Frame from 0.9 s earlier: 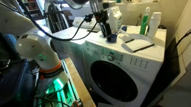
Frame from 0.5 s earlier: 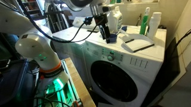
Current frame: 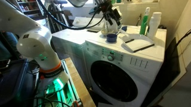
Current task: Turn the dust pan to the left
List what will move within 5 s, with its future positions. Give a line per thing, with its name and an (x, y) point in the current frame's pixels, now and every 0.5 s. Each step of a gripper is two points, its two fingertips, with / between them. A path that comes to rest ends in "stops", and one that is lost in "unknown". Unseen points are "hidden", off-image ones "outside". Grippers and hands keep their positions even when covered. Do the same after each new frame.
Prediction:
white dustpan: (137, 42) (137, 42) (137, 42) (137, 42) (137, 42) (137, 42) (137, 42) (137, 42) (137, 42) (135, 40) (131, 40)
gripper: (119, 25)/(112, 25) (123, 20)/(114, 22) (123, 21)/(113, 23) (123, 20)/(113, 23) (124, 26)/(115, 29) (124, 27)/(116, 30) (128, 26)/(120, 29) (130, 32)/(122, 33) (129, 35)/(125, 36) (127, 35)/(126, 35) (126, 34)/(126, 34)

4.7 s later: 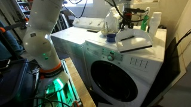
white dustpan: (133, 39) (128, 41) (125, 42) (123, 42) (120, 42) (120, 42) (120, 41) (123, 40) (127, 41) (131, 42) (134, 42)
black pen: (127, 38) (125, 44) (122, 47) (120, 45) (116, 43) (116, 43) (115, 42) (116, 41) (120, 42) (124, 42) (127, 42)
dark blue cup: (112, 38) (112, 38) (112, 38) hidden hidden hidden hidden hidden hidden hidden (115, 36)
gripper: (126, 34)/(125, 34) (126, 35)/(126, 35) (128, 36)/(128, 36) (129, 38)/(129, 38) (129, 39)/(129, 39) (132, 40)/(132, 40) (132, 40)/(132, 40) (135, 42)/(135, 42) (139, 43)/(139, 43) (140, 43)/(140, 43) (145, 45)/(145, 44)

